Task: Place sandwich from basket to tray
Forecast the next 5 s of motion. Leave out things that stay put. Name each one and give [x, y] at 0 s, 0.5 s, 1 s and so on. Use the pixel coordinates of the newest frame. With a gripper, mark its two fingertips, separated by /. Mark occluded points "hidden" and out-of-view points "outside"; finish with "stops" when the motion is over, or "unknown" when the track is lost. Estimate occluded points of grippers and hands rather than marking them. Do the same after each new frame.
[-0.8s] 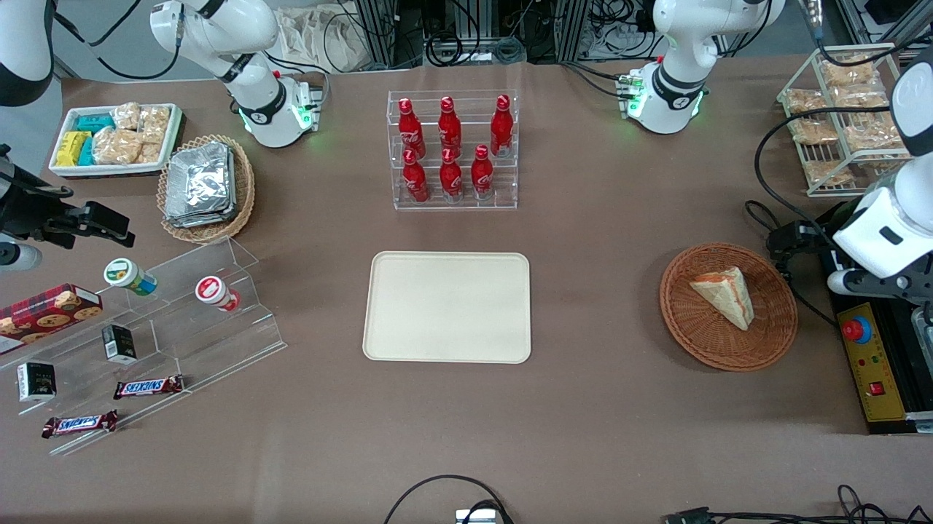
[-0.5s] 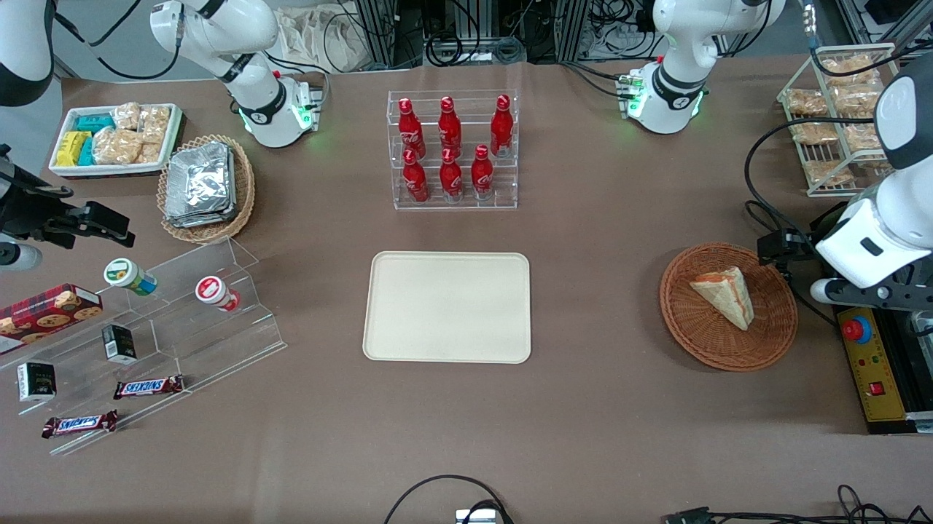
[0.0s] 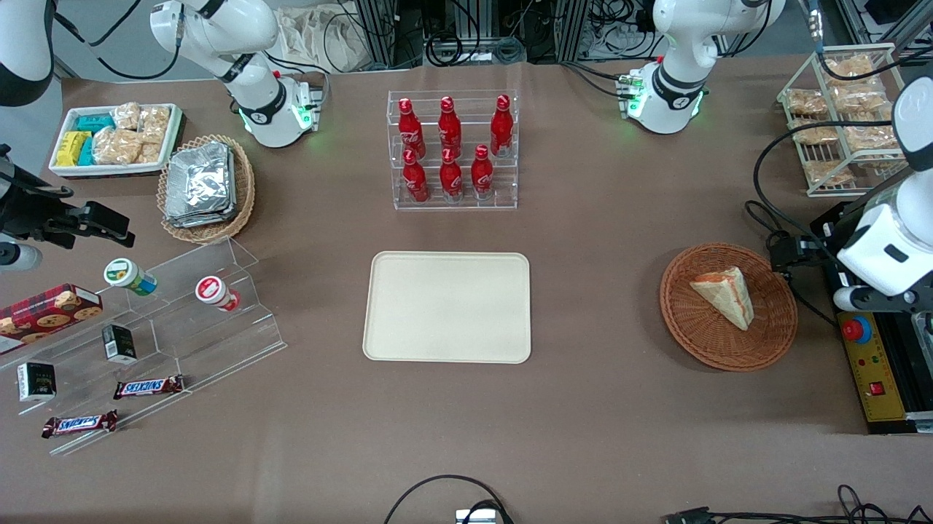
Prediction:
triangular sandwich: [726, 294] [726, 294] [726, 294] [726, 294] [726, 294] [729, 300] [741, 295] [719, 285] [640, 281] hidden hidden
gripper: [776, 266]/[836, 265] [769, 291]/[814, 274] [728, 296]/[760, 271] [724, 293]/[751, 268] [714, 301]/[739, 277] [721, 301]/[731, 290] [732, 291]/[739, 286] [736, 276]/[747, 273] [641, 257]/[652, 258] [547, 263]/[557, 264] [511, 283]/[520, 284]

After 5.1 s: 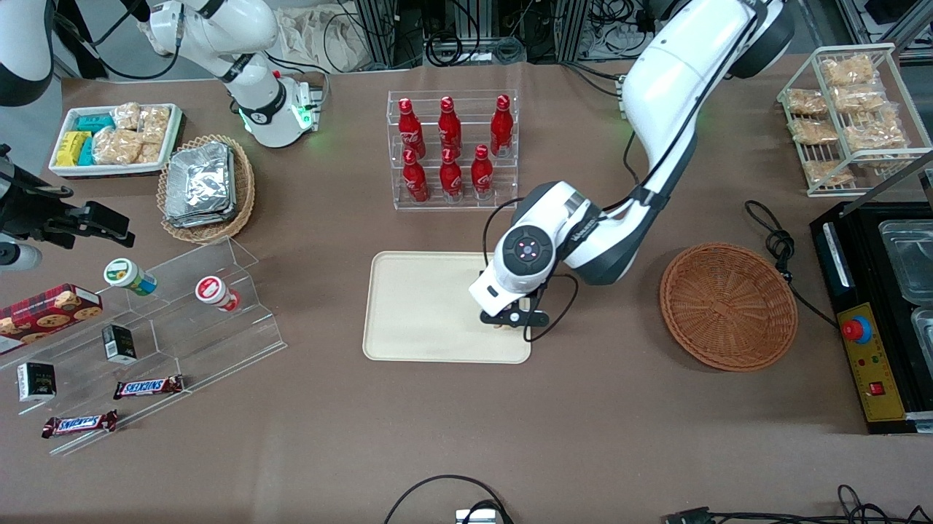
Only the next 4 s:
gripper: [505, 286]/[514, 286] [501, 294]/[508, 294] [490, 295]/[521, 295] [488, 297]/[528, 297] [517, 285]/[561, 282] [566, 260]/[614, 255] [632, 249]/[684, 248] [716, 240]/[770, 242] [753, 238]/[810, 242]

